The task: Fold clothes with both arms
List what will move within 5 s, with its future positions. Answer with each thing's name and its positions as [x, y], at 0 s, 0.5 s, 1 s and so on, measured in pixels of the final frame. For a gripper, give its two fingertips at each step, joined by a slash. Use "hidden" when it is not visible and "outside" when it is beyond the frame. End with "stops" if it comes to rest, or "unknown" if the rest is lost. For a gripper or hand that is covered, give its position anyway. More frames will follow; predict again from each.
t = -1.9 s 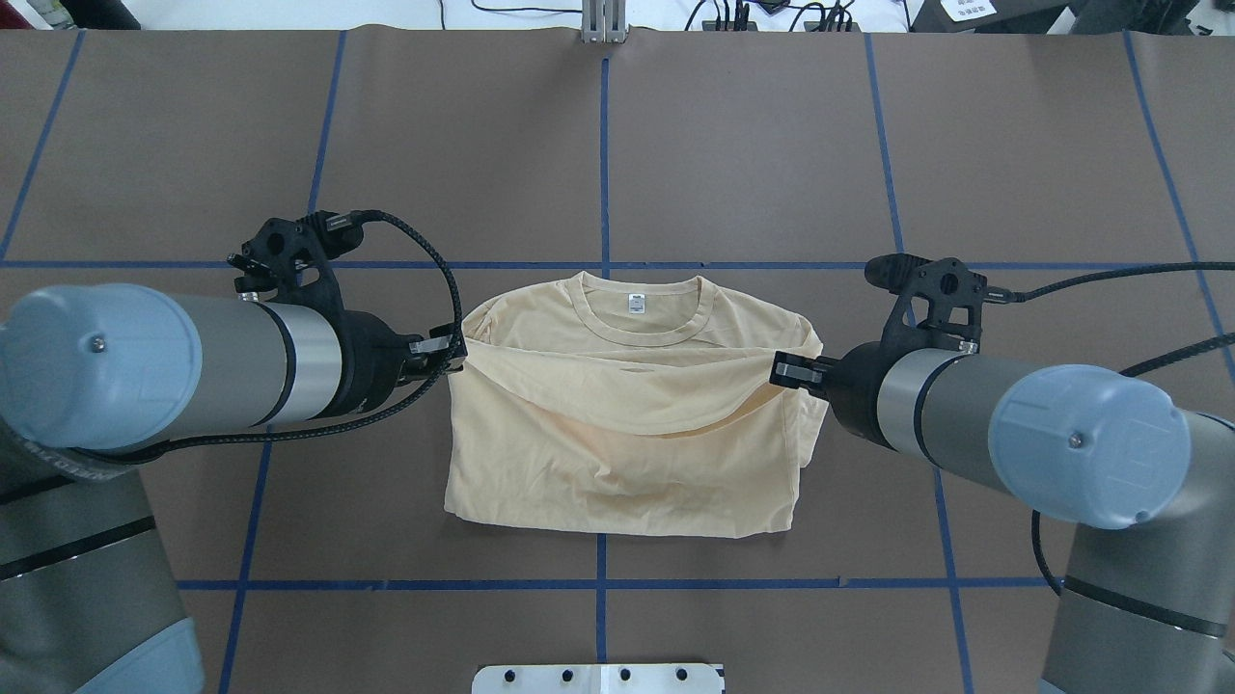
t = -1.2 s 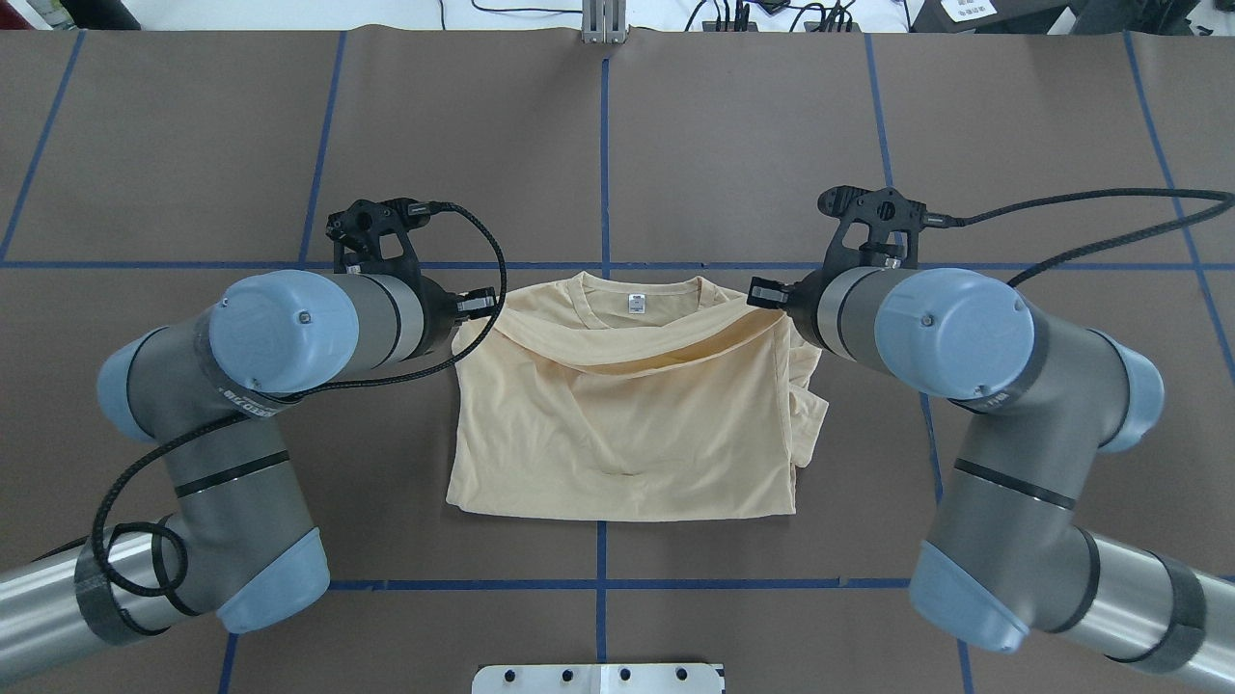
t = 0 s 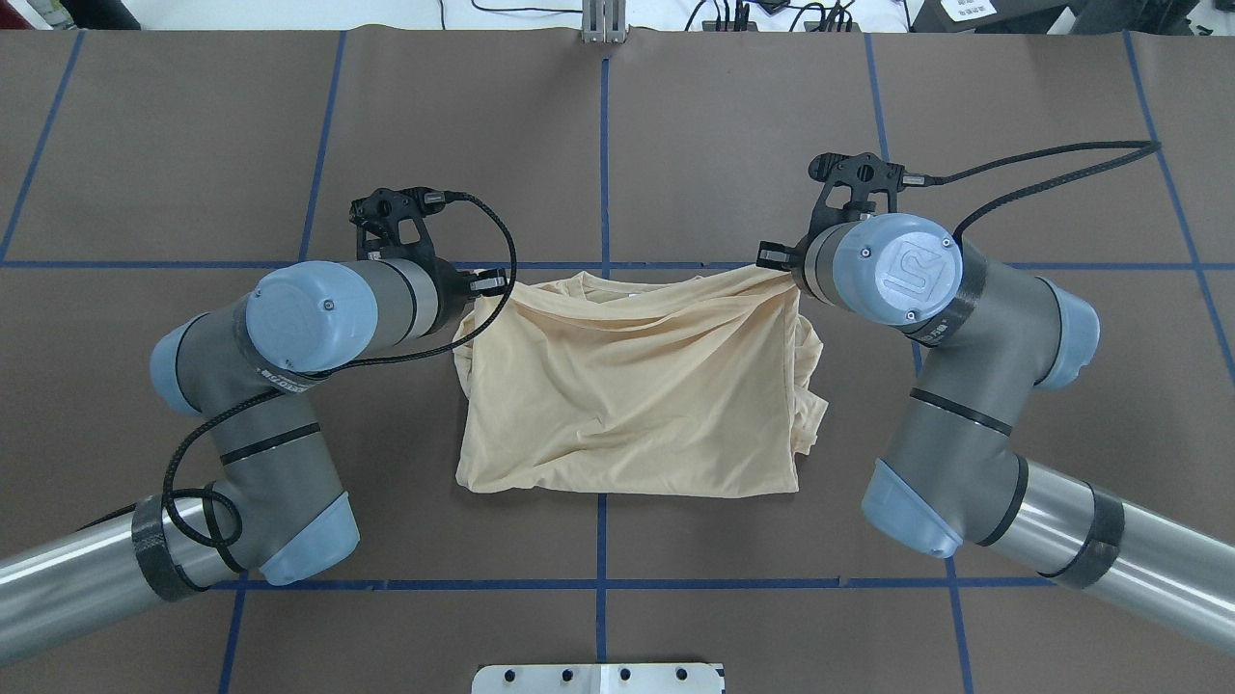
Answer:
cream T-shirt: [637, 386] [637, 386] [637, 387] [637, 387] [637, 387] [637, 387] [637, 387] [637, 387] [637, 387] [639, 385] [618, 370]
robot's left gripper: [485, 283]/[485, 283] [478, 283]/[480, 283] [450, 279]/[490, 278] [402, 310]/[470, 316] [418, 398]/[482, 407] [449, 457]/[498, 464] [456, 463]/[496, 469] [459, 477]/[500, 484] [472, 485]/[500, 490] [491, 486]/[492, 486] [454, 402]/[455, 402]
robot's right gripper: [797, 263]/[798, 263] [796, 266]/[797, 266] [768, 257]/[812, 263] [795, 252]/[870, 255] [815, 258]/[891, 258] stops

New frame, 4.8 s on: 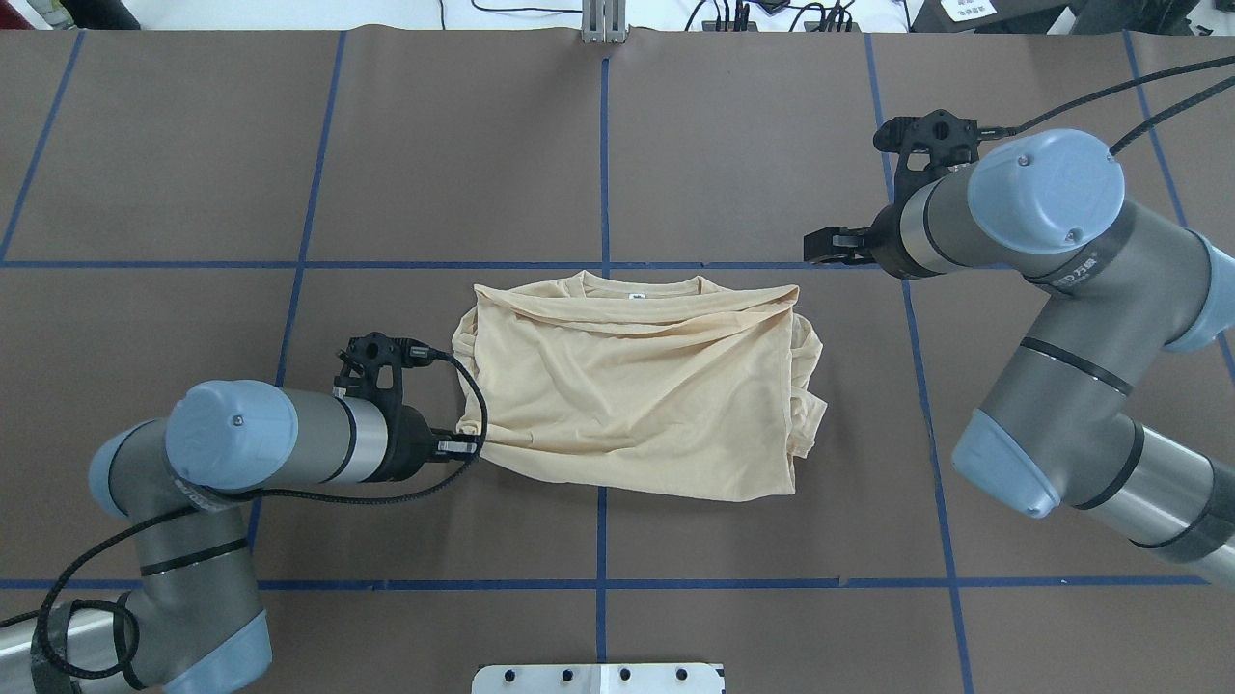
cream T-shirt: [641, 384] [582, 348] [525, 302] [500, 278] [500, 278] [500, 278] [500, 278] [500, 278] [500, 278] [500, 278] [518, 288]
robot's left gripper: [476, 448]/[477, 448] [406, 299]/[407, 299] [410, 153]/[411, 154] [388, 109]/[418, 119] [315, 110]/[374, 135] stops
robot's right gripper: [817, 257]/[892, 259] [815, 259]/[891, 260] [812, 257]/[888, 258] [791, 260]/[867, 263] [683, 254]/[752, 271] [602, 277]/[662, 299] [591, 305]/[631, 319] [593, 313]/[628, 324] [593, 317]/[625, 327] [599, 322]/[606, 324] [619, 332]/[620, 332]

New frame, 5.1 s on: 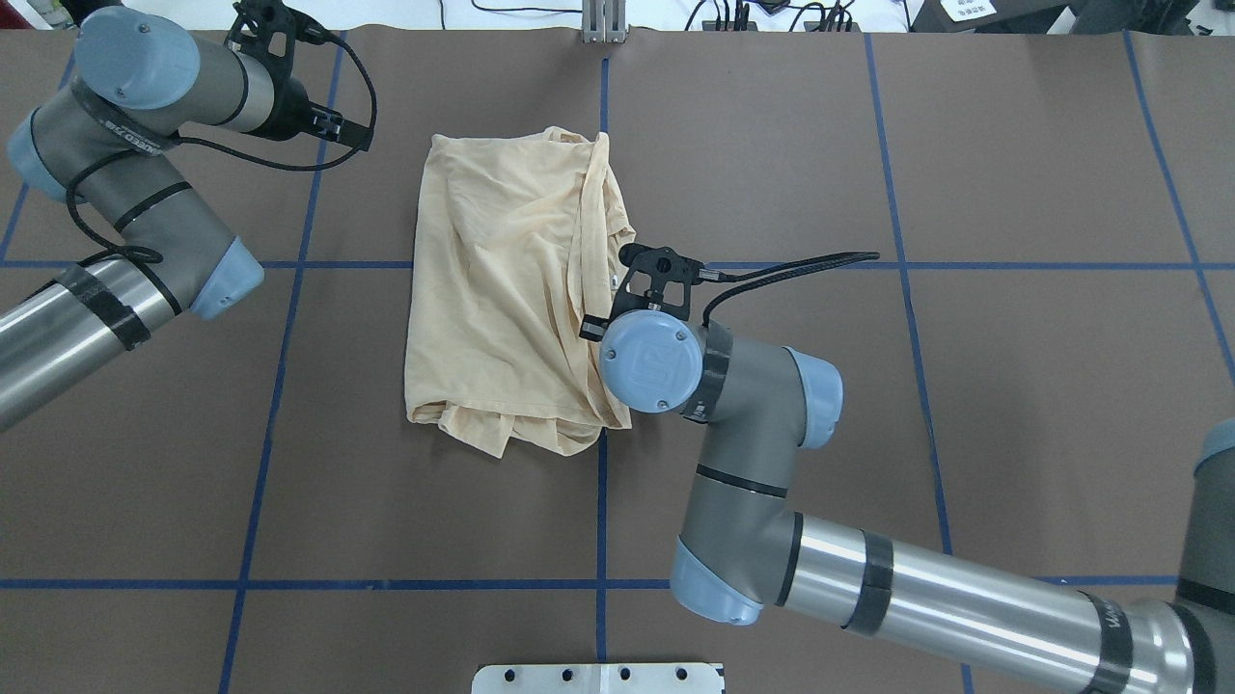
cream T-shirt: [521, 289] [572, 319] [580, 325] [581, 326] [581, 326] [581, 326] [581, 326] [586, 326] [592, 327] stops
robot's left gripper: [310, 114]/[369, 139] [311, 116]/[370, 142] [311, 117]/[370, 142] [311, 117]/[370, 143] [309, 119]/[368, 144] [308, 119]/[367, 145] [308, 120]/[367, 145] [309, 121]/[368, 145] [311, 122]/[370, 146] [328, 148]/[386, 166] [383, 280]/[442, 287]
robot's right gripper: [631, 336]/[632, 336] [694, 359]/[695, 359] [686, 370]/[694, 371] [627, 364]/[685, 374] [617, 391]/[671, 399] [629, 402]/[642, 403] [659, 398]/[659, 398] [730, 408]/[730, 408] [733, 411]/[744, 412] [695, 367]/[757, 377] [695, 355]/[767, 367]

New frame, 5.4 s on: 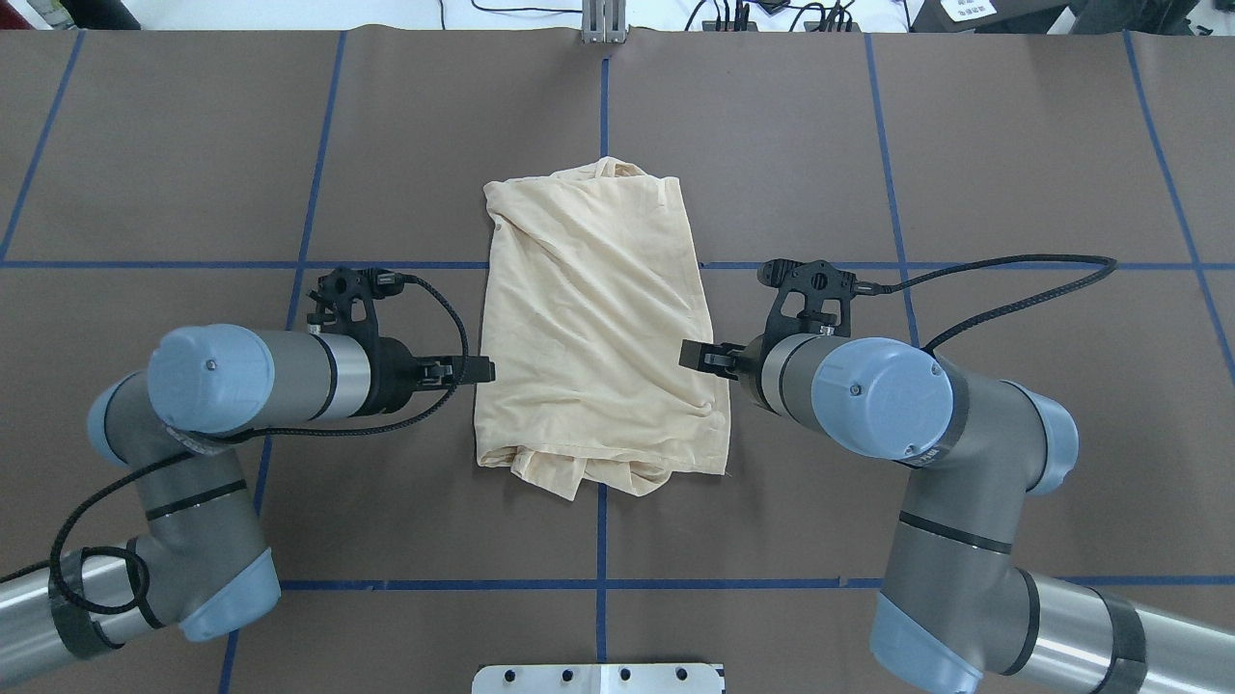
robot's left gripper: [436, 378]/[494, 373] [473, 432]/[519, 420] [480, 443]/[527, 432] [481, 446]/[526, 436] [476, 457]/[523, 447] [482, 469]/[524, 461] [490, 466]/[525, 459] [482, 449]/[522, 444] stops

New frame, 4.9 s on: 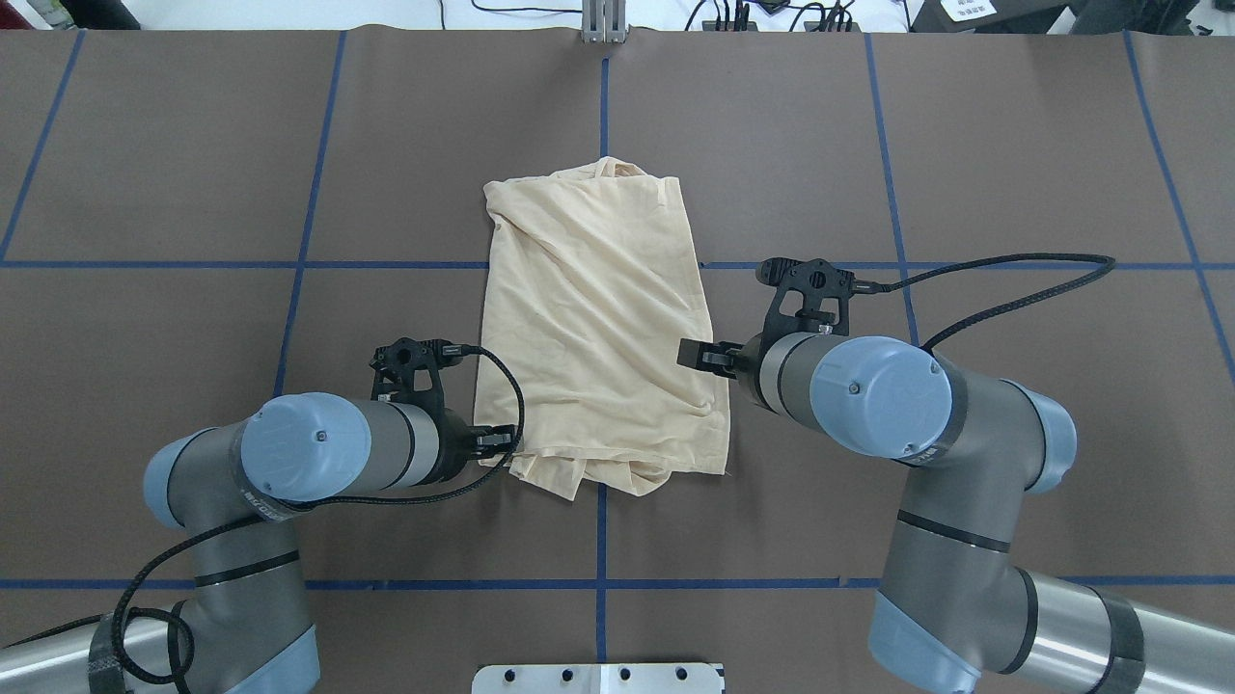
cream T-shirt: [596, 328] [596, 328] [596, 328] [596, 328] [596, 328] [596, 328] [596, 328] [596, 328] [596, 334] [607, 390] [624, 439]
robot's left gripper: [477, 445]/[518, 441] [493, 443]/[506, 442] [496, 441]/[499, 440] [499, 440]/[501, 440] [500, 440]/[502, 440] [501, 441]/[503, 440] [500, 441]/[503, 440] [500, 441]/[502, 441] [504, 439]/[507, 439] [519, 478]/[522, 478] [511, 555]/[514, 554]
robot's right gripper: [695, 353]/[768, 365] [696, 353]/[768, 365] [693, 355]/[766, 368] [670, 369]/[737, 393] [648, 381]/[707, 411] [646, 394]/[701, 424] [642, 395]/[688, 421] [656, 404]/[665, 410] [657, 407]/[660, 409] [661, 481]/[664, 483] [662, 545]/[666, 547]

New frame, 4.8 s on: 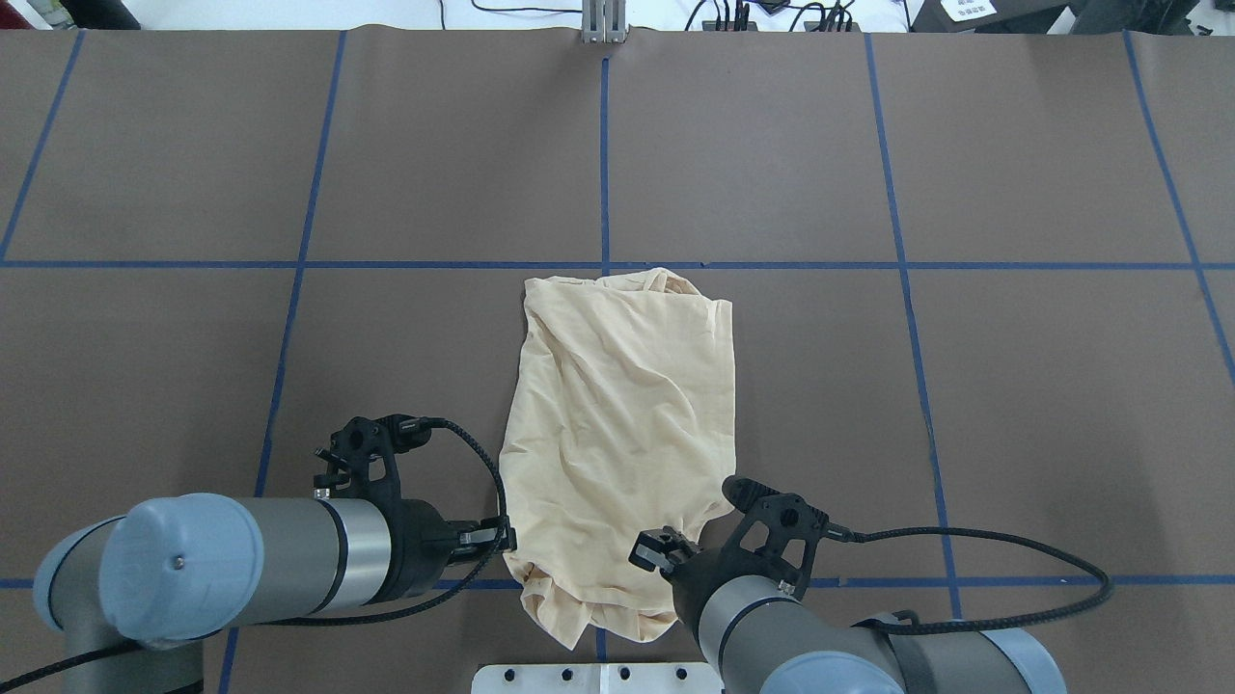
cream T-shirt: [621, 447] [627, 426] [632, 404] [625, 373] [621, 348] [620, 333] [619, 323] stops
robot's left gripper: [511, 539]/[514, 539] [526, 539]/[529, 538] [537, 436]/[540, 435] [524, 354]/[527, 353] [522, 315]/[525, 315] [518, 307]/[521, 306] [511, 306]/[525, 304] [453, 287]/[525, 288] [415, 274]/[486, 285] stops
robot's right gripper: [664, 536]/[668, 538] [667, 519]/[671, 521] [691, 436]/[695, 438] [689, 366]/[693, 368] [684, 308]/[688, 310] [670, 272]/[674, 274] [654, 230]/[662, 233] [612, 187]/[676, 213] [603, 286]/[675, 306] [606, 345]/[639, 352] [600, 288]/[600, 288]

